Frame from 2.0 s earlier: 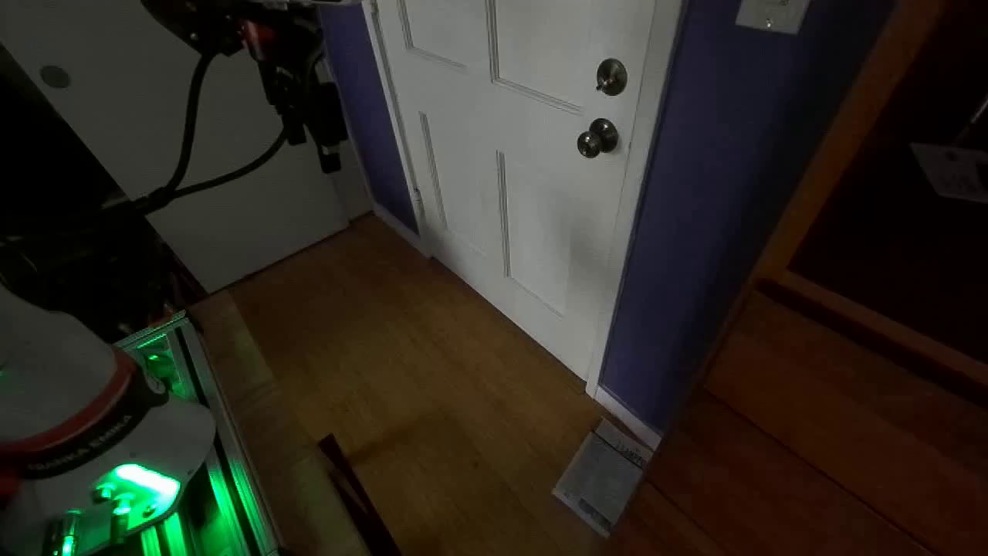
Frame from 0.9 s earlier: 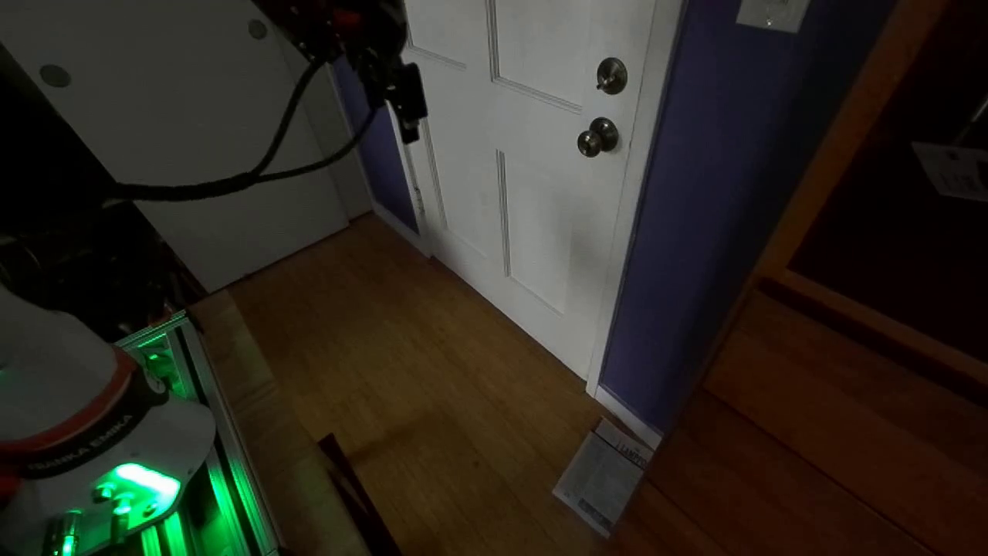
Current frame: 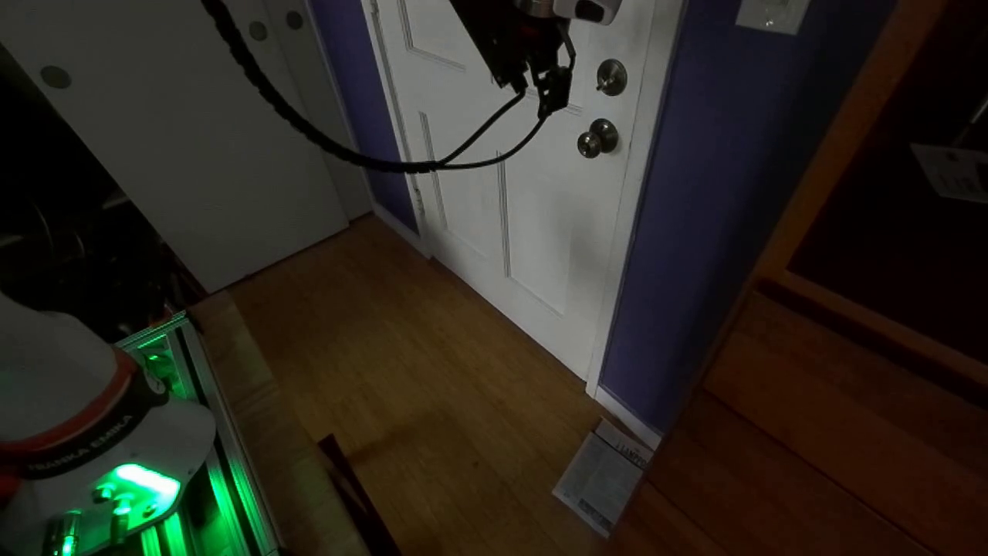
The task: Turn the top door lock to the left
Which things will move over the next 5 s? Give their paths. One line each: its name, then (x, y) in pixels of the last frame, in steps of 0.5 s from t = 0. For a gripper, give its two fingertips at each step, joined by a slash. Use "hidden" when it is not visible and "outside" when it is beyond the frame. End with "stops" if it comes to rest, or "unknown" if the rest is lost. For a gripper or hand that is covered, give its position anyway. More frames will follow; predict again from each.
gripper: (543, 116)/(517, 75) (558, 113)/(533, 72) (566, 110)/(545, 67) (588, 109)/(568, 66) (592, 95)/(581, 73) (603, 102)/(590, 79) (607, 89)/(603, 84) (608, 88)/(603, 84) (609, 85)/(603, 83) stops

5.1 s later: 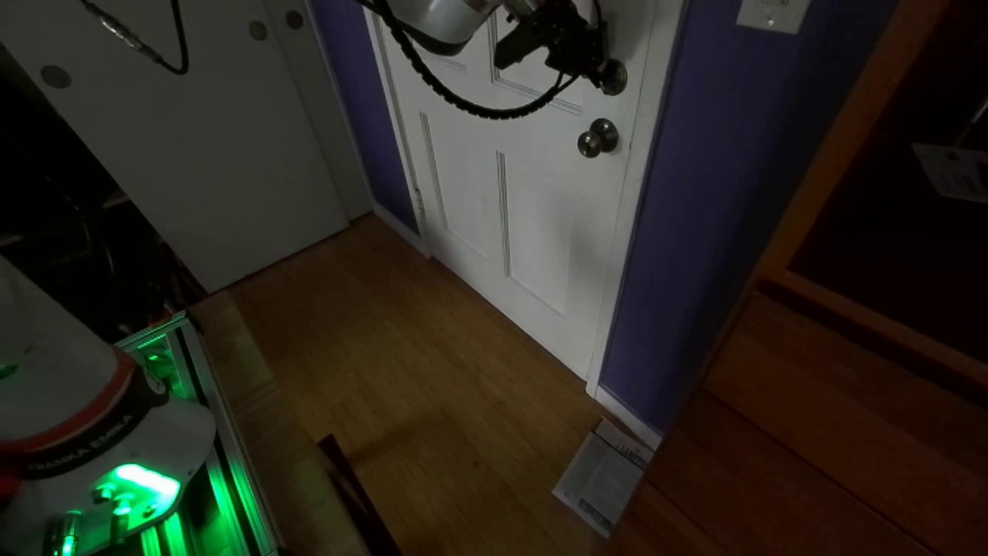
gripper: (608, 79)/(603, 82) (607, 78)/(603, 82) (621, 50)/(602, 67) (613, 40)/(570, 58) (607, 64)/(580, 66) (607, 66)/(605, 66) (606, 67)/(606, 67) (588, 75)/(588, 75) (580, 70)/(579, 70) (569, 40)/(544, 30) (527, 32)/(484, 13)

